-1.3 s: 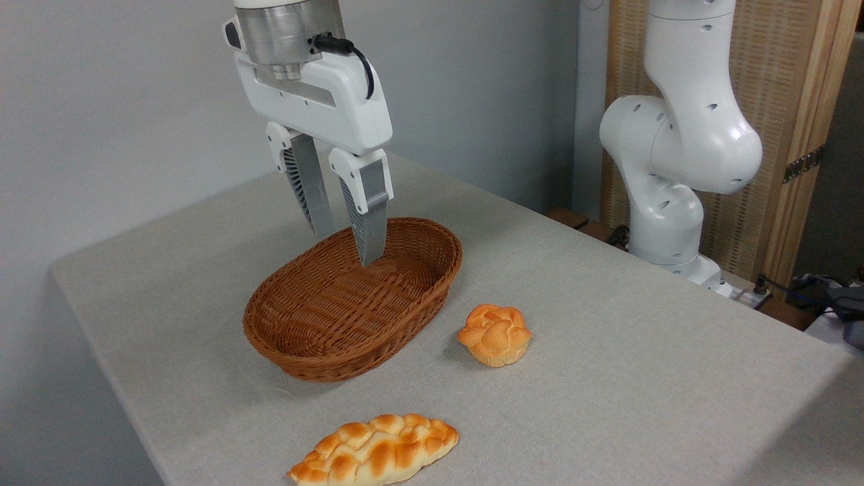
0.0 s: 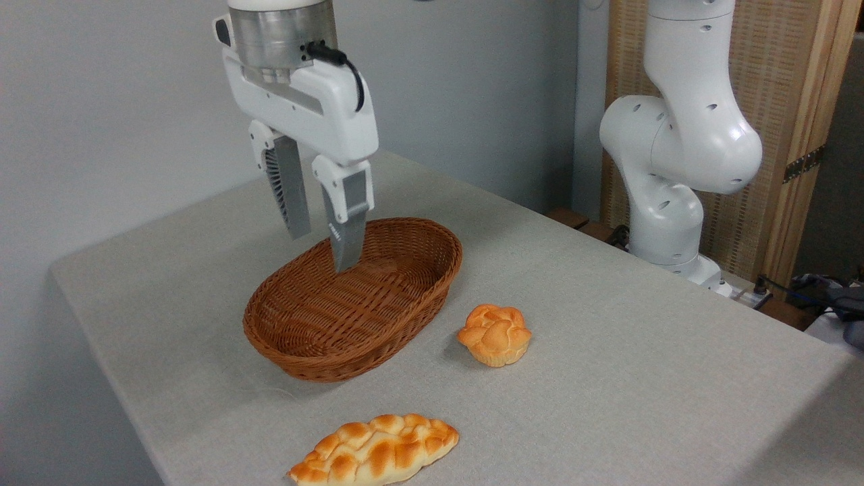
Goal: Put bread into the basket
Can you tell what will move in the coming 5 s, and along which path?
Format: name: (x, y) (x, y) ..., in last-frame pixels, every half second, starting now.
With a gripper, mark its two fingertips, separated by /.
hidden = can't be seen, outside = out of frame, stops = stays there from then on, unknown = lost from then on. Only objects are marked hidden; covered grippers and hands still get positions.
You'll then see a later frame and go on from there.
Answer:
long braided bread loaf: (375, 451) (375, 451) (375, 451) (375, 451) (375, 451) (375, 451) (375, 451) (358, 413) (331, 270) (337, 269) (343, 286)
white two-finger robot gripper: (298, 236)/(346, 269) (321, 301)/(362, 338) (343, 367)/(378, 407) (366, 432)/(394, 477) (362, 447)/(388, 485) (364, 450)/(385, 482) (367, 451)/(381, 475) (351, 410)/(369, 435) (324, 266)/(347, 288) (328, 267)/(348, 286) (332, 285)/(352, 302)

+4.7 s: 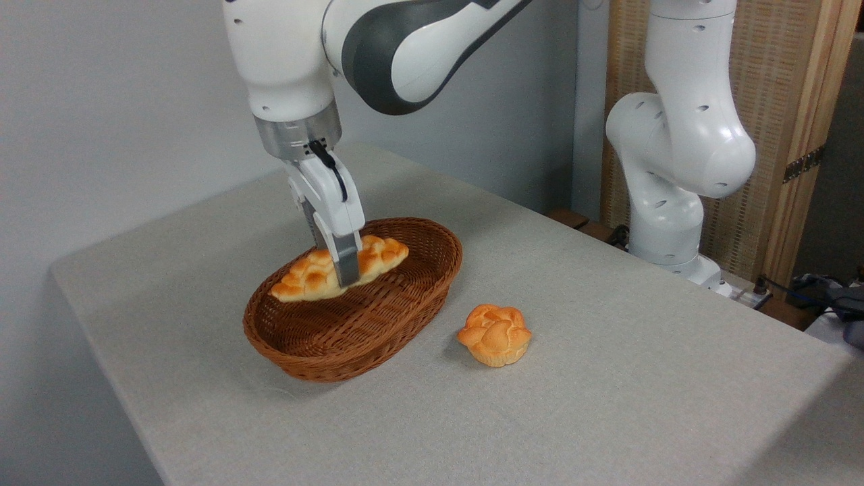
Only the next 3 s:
long braided bread loaf: (339, 269) (346, 287) (351, 301) (352, 327) stops
white two-finger robot gripper: (329, 267)/(348, 285) (335, 286)/(356, 304) (335, 282)/(361, 304) (323, 265)/(358, 296) (300, 241)/(342, 271) (296, 206)/(344, 237) (306, 212)/(352, 241)

